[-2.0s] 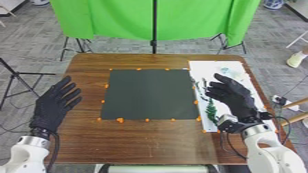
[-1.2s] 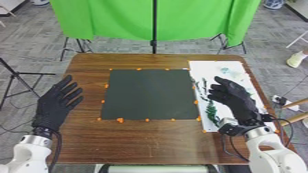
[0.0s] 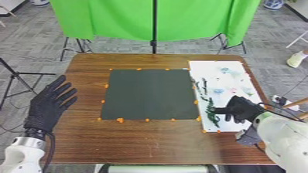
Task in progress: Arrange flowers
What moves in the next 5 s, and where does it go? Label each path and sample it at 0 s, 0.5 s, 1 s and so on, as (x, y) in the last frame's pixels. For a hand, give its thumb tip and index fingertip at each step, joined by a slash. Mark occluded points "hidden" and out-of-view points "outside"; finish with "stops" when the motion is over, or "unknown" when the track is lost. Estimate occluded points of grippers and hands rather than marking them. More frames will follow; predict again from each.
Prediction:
green fern sprig: (212, 112) (212, 112) (212, 112) (213, 112) (215, 111) (217, 102) (196, 94) (160, 91) (132, 92) (121, 100) (120, 104)
left hand: (63, 104)/(76, 99) (63, 104)/(76, 98) (63, 103)/(77, 97) (63, 103)/(77, 97) (62, 103)/(76, 97) (55, 101)/(69, 94) (48, 101)/(62, 95) (41, 106)/(56, 100) (41, 107)/(56, 101) (48, 104)/(62, 98) (50, 103)/(65, 97)
right hand: (227, 120)/(212, 111) (222, 125)/(208, 120) (219, 125)/(208, 121) (216, 124)/(211, 121) (216, 122)/(213, 120) (213, 111)/(207, 107) (188, 102)/(182, 98) (150, 99)/(145, 95) (124, 100)/(120, 97) (119, 108)/(115, 105) (119, 113)/(115, 110)

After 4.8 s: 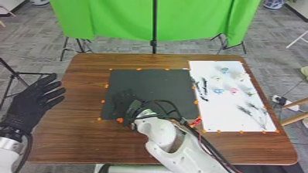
olive branching sprig: (254, 114) (254, 114) (254, 114) hidden hidden hidden hidden (254, 114) (254, 114) (254, 107) (218, 101)
left hand: (50, 103)/(64, 98) (51, 103)/(65, 97) (52, 103)/(66, 97) (49, 104)/(64, 99) (47, 105)/(61, 100) (46, 107)/(60, 101) (45, 108)/(59, 102) (45, 109)/(59, 103) stops
right hand: (119, 113)/(115, 110) (119, 113)/(115, 110) (122, 108)/(118, 106) (137, 89)/(132, 86) (152, 69)/(146, 66) (190, 82)/(181, 78) (235, 104)/(221, 98) (269, 122)/(253, 114) (265, 123)/(254, 117) (264, 117)/(256, 112) (227, 108)/(221, 104)

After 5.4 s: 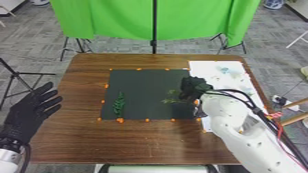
olive branching sprig: (176, 97) (152, 96) (150, 101) (146, 104) stops
right hand: (183, 99)/(180, 97) (157, 97)/(153, 94) (156, 106)/(151, 102) (152, 111)/(147, 106) (149, 112)/(144, 106) (152, 96)/(145, 89) (168, 90)/(161, 85) (187, 89)/(180, 85) (205, 88)/(200, 86) (205, 90)/(198, 87) (204, 90)/(197, 87)

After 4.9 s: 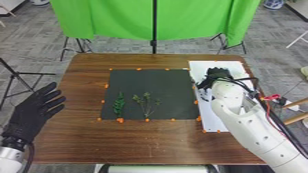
dark green forked sprig: (200, 89) (200, 89) (200, 89) (200, 89) (199, 89) (197, 89) (192, 83) (181, 87) (175, 101) (174, 104) (174, 105)
right hand: (205, 90)/(197, 87) (204, 90)/(197, 87) (201, 92)/(195, 89) (199, 93)/(195, 91) (196, 96)/(193, 92) (197, 95)/(193, 89) (195, 87)/(189, 80) (185, 89)/(179, 83) (178, 106)/(174, 101) (177, 111)/(173, 105) (176, 106)/(176, 99)

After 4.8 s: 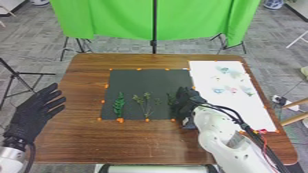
light blue flower: (218, 91) (218, 91) hidden (218, 91) (218, 91) (203, 86) (146, 79) (108, 91) (106, 96) (105, 102) (108, 105)
left hand: (51, 113)/(64, 107) (51, 114)/(64, 108) (50, 113)/(64, 107) (47, 111)/(61, 105) (46, 110)/(60, 104) (43, 107)/(57, 101) (38, 102)/(53, 96) (42, 101)/(56, 94) (45, 100)/(60, 93) (49, 99)/(63, 92) (49, 99)/(63, 92)
right hand: (177, 111)/(172, 105) (175, 98)/(180, 89) (198, 83)/(199, 68) (217, 91)/(218, 79) (217, 96)/(219, 87) (202, 89)/(202, 83) (147, 83)/(145, 77) (108, 92)/(104, 84) (107, 98)/(102, 90) (106, 104)/(101, 97) (107, 104)/(103, 96)

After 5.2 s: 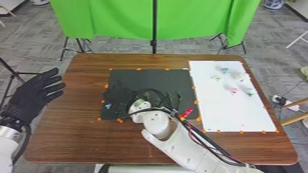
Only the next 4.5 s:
pink flower: (233, 91) (233, 91) hidden hidden (233, 91) (233, 90) (226, 85) (187, 73) (133, 73) (120, 82)
left hand: (49, 99)/(63, 92) (48, 100)/(62, 94) (43, 104)/(57, 97) (41, 105)/(55, 99) (40, 105)/(54, 99) (40, 105)/(54, 99) (38, 106)/(53, 100) (38, 106)/(52, 100) (46, 103)/(60, 96) (54, 97)/(68, 91)
right hand: (107, 104)/(103, 95) (104, 99)/(104, 87) (139, 70)/(140, 54) (188, 64)/(190, 50) (227, 86)/(231, 74) (232, 93)/(235, 84) (225, 87)/(227, 82) (188, 76)/(187, 70) (134, 75)/(131, 69) (122, 85)/(118, 77)

